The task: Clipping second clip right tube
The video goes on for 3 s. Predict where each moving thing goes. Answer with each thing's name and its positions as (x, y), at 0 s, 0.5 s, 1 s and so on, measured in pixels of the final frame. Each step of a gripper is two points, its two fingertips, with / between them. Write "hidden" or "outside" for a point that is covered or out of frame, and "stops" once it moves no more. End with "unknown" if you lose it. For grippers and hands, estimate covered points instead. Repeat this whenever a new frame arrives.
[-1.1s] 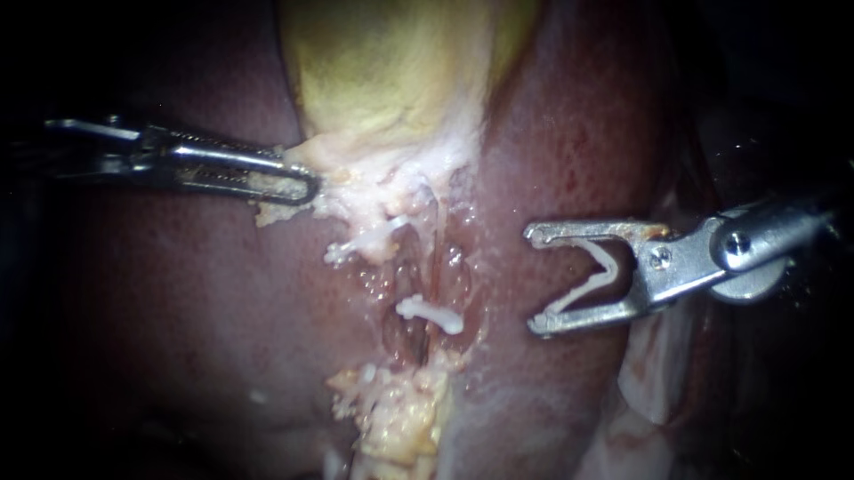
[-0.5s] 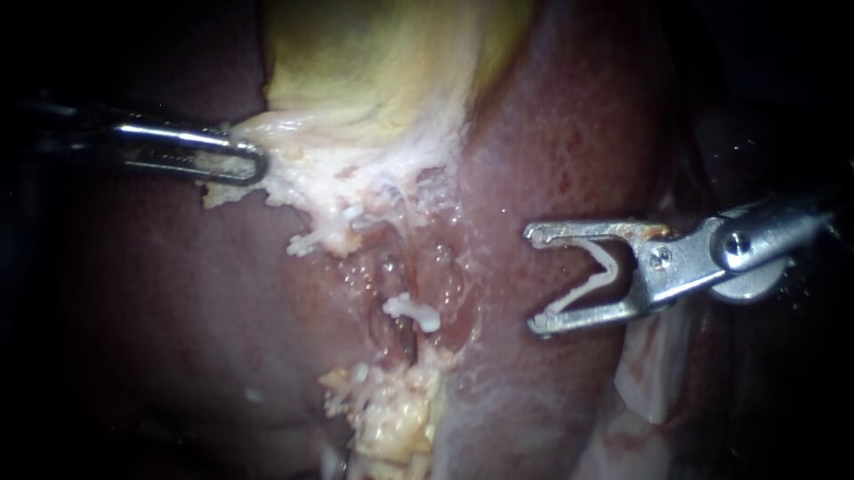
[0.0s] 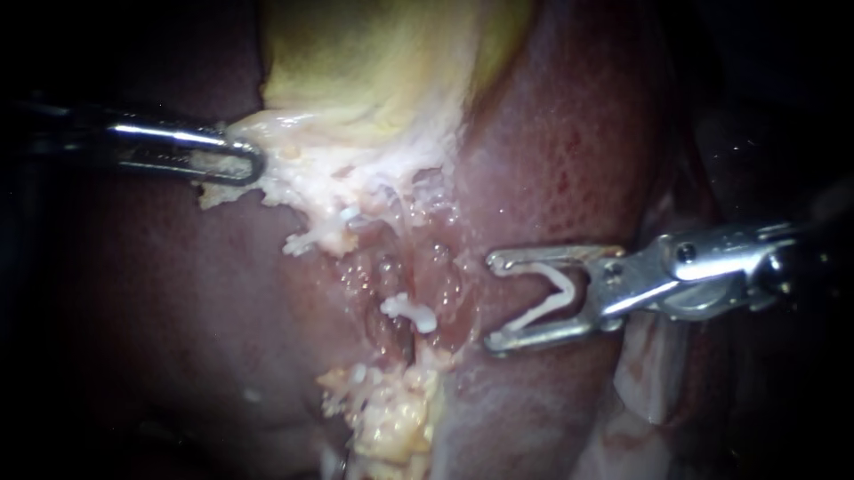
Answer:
white surgical clip: (538, 295) (465, 290) (433, 283) (426, 294) (421, 319) (417, 332) (417, 329)
white surgical clip: (410, 312) (407, 314) (408, 314) (406, 319) (403, 335) (401, 346) (401, 350)
right gripper: (487, 260)/(488, 344) (426, 257)/(413, 330) (401, 257)/(384, 315) (386, 270)/(376, 329) (376, 295)/(372, 354) (368, 316)/(368, 360) (365, 327)/(365, 345)

